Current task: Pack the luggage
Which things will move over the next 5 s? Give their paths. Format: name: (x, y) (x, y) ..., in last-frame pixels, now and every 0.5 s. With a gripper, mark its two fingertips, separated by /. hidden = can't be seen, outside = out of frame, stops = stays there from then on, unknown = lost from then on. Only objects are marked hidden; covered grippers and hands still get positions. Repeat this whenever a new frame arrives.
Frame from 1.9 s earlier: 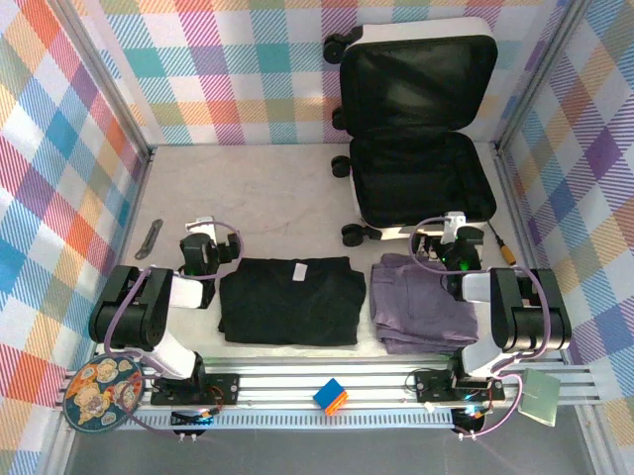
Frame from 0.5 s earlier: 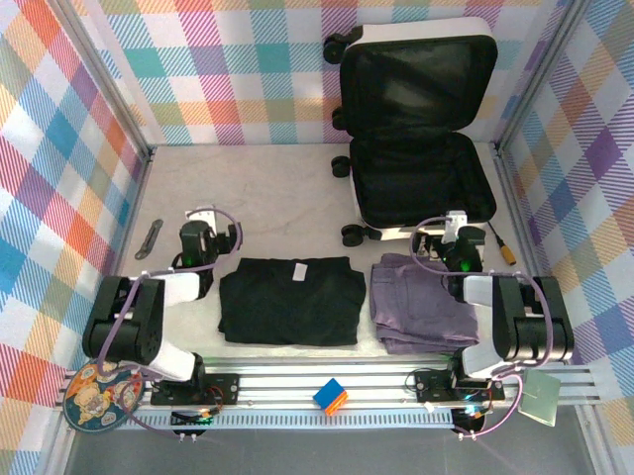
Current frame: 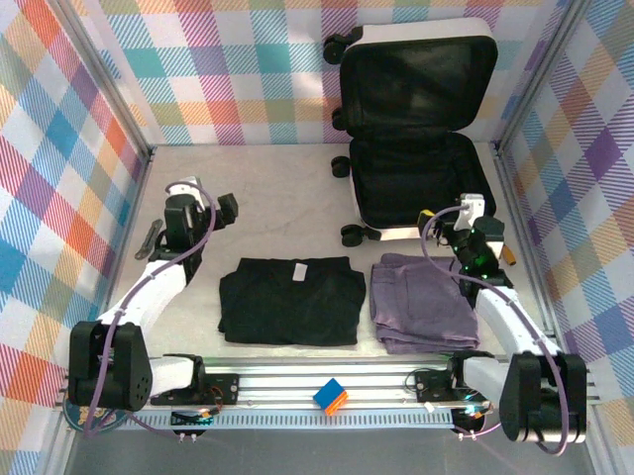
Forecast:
folded black shirt: (291, 302) (291, 302) (291, 302) (291, 302) (291, 302) (289, 301) (291, 300) (296, 292) (322, 248) (351, 215) (380, 195)
robot's left gripper: (194, 206)/(228, 197) (198, 232)/(231, 218) (202, 283)/(234, 265) (214, 303)/(246, 289) (220, 304)/(250, 291) (226, 305)/(254, 294) (247, 298)/(259, 294) (262, 285)/(263, 285) (284, 233)/(286, 232) (316, 192)/(318, 191) (350, 168)/(351, 167)
robot's right gripper: (426, 212)/(461, 212) (397, 233)/(426, 235) (342, 275)/(369, 275) (326, 287)/(353, 288) (335, 293)/(364, 293) (325, 293)/(352, 293) (320, 292)/(335, 291) (328, 284)/(329, 284) (354, 229)/(356, 229) (379, 191)/(381, 191) (410, 160)/(411, 160)

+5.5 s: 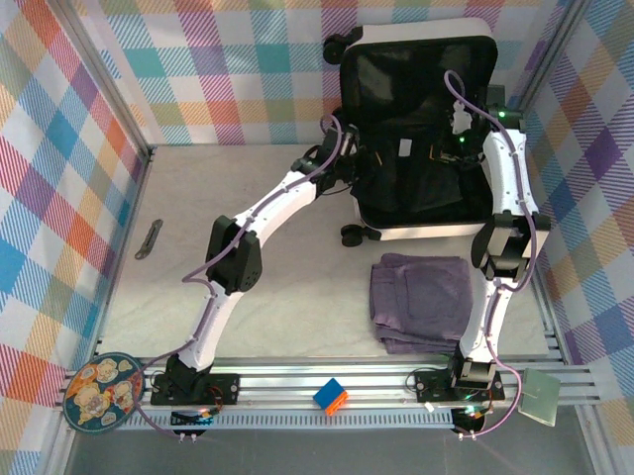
folded black shirt: (408, 175) (415, 178) (416, 183) (416, 181) (416, 182) (418, 187) stops
robot's left gripper: (376, 164)/(378, 163) (385, 170)/(386, 169) (384, 171)/(386, 170) (383, 171)/(385, 169) (386, 178)/(387, 177) (379, 182)/(392, 175) (372, 181)/(388, 172) (363, 178)/(381, 171) (347, 199)/(365, 193) (347, 211)/(365, 207) (346, 210)/(365, 205)
robot's right gripper: (435, 156)/(436, 157) (441, 157)/(442, 157) (440, 167)/(441, 168) (445, 162)/(446, 162) (446, 171)/(447, 171) (455, 168)/(457, 168) (451, 165)/(468, 167) (457, 158)/(481, 161) (449, 163)/(469, 167) (441, 170)/(460, 175) (437, 171)/(456, 175)

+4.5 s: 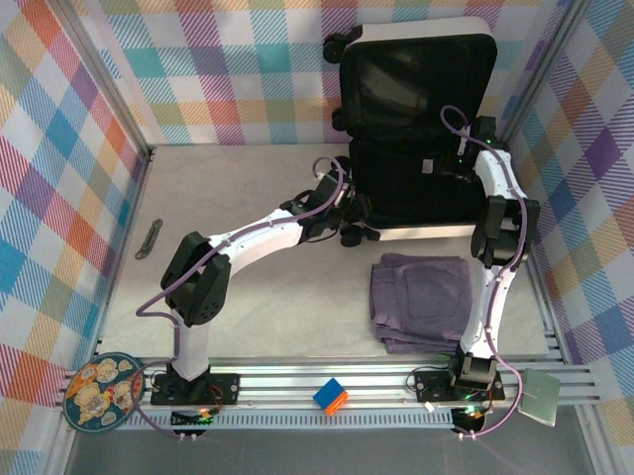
folded purple trousers: (423, 303) (423, 303) (423, 303) (423, 303) (423, 303) (424, 303) (427, 303) (415, 306) (376, 297) stops
robot's left gripper: (347, 211)/(365, 207) (346, 210)/(365, 205) (340, 210)/(359, 206) (330, 218)/(349, 214) (342, 271)/(361, 273) (368, 305)/(385, 306) (384, 307)/(397, 306) (375, 307)/(381, 307) (331, 291)/(339, 291) stops
robot's right gripper: (441, 170)/(460, 175) (437, 171)/(456, 175) (437, 164)/(458, 169) (447, 154)/(470, 159) (446, 222)/(471, 231) (442, 250)/(466, 262) (441, 250)/(465, 262) (434, 252)/(458, 263) (408, 271)/(432, 279) (400, 286)/(424, 295) (401, 295)/(425, 303)

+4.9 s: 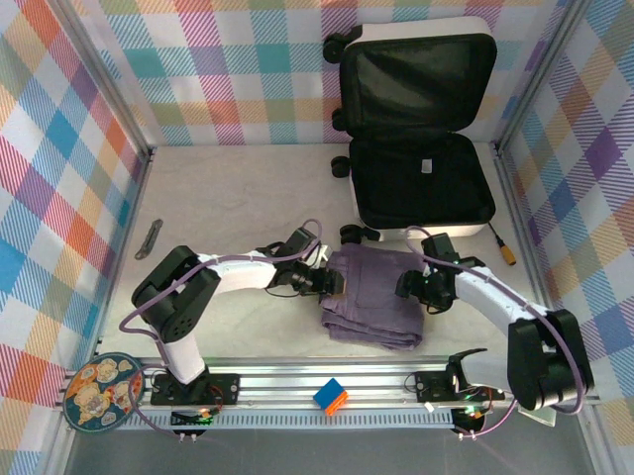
folded purple trousers: (373, 296) (372, 296) (376, 294) (381, 288) (398, 249) (410, 199) (419, 179) (420, 181) stops
robot's left gripper: (327, 292)/(343, 291) (333, 292)/(346, 292) (347, 298)/(352, 298) (350, 284)/(355, 284) (366, 246)/(371, 246) (384, 194)/(388, 194) (394, 173)/(399, 172) (384, 176)/(401, 173) (372, 153)/(392, 151) (383, 156)/(402, 155) (386, 179)/(404, 178)
robot's right gripper: (401, 293)/(426, 301) (394, 294)/(415, 300) (401, 292)/(403, 293) (400, 278)/(402, 278) (413, 236)/(416, 237) (432, 180)/(434, 181) (438, 160)/(440, 161) (437, 166)/(448, 169) (442, 162)/(460, 166) (436, 160)/(453, 164) (431, 167)/(447, 171)

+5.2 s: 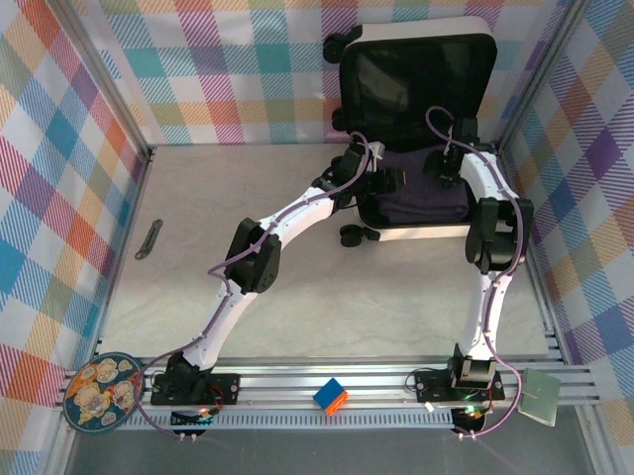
folded purple trousers: (420, 185) (418, 186) (418, 186) (418, 186) (417, 187) (413, 191) (408, 197) (402, 202) (401, 204) stops
white wheeled suitcase: (416, 129) (415, 128) (415, 128) (415, 128) (414, 128) (411, 130) (407, 134) (404, 138) (402, 141) (401, 143) (409, 163)
robot's left gripper: (385, 180)/(402, 179) (364, 169)/(385, 168) (342, 178)/(362, 178) (315, 121)/(337, 119) (333, 105)/(353, 108) (330, 96)/(343, 98) (331, 97)/(344, 99) (330, 96)/(342, 98) (332, 100)/(332, 100) (333, 108)/(333, 108) (339, 130)/(339, 130)
robot's right gripper: (431, 169)/(447, 174) (435, 166)/(455, 171) (442, 154)/(462, 160) (414, 188)/(432, 193) (384, 211)/(402, 214) (372, 220)/(389, 221) (365, 228)/(380, 228) (352, 240)/(366, 238) (352, 247)/(364, 244) (353, 242)/(365, 240) (360, 244)/(376, 242)

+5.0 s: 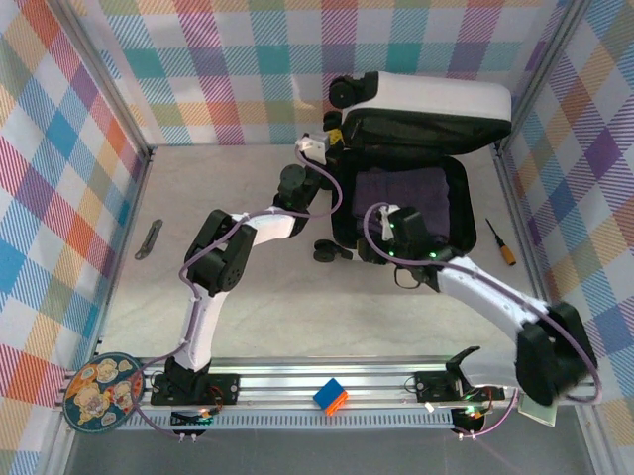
white wheeled suitcase: (409, 163) (405, 185) (405, 197) (405, 197) (405, 197) (401, 197) (355, 200) (310, 204) (310, 204) (308, 206) (299, 216)
robot's left gripper: (339, 130)/(339, 131) (314, 157)/(325, 160) (303, 193)/(316, 196) (282, 221)/(300, 222) (262, 233)/(283, 233) (257, 238)/(281, 239) (244, 239)/(272, 239) (230, 245)/(258, 241) (233, 272)/(253, 263) (231, 265)/(249, 255) (225, 249)/(239, 238)
robot's right gripper: (361, 245)/(376, 243) (394, 260)/(415, 257) (425, 227)/(458, 231) (454, 198)/(487, 214) (458, 191)/(489, 208) (454, 192)/(484, 208) (372, 246)/(399, 247) (381, 207)/(410, 212) (372, 162)/(398, 166) (364, 164)/(385, 163) (358, 223)/(380, 215)

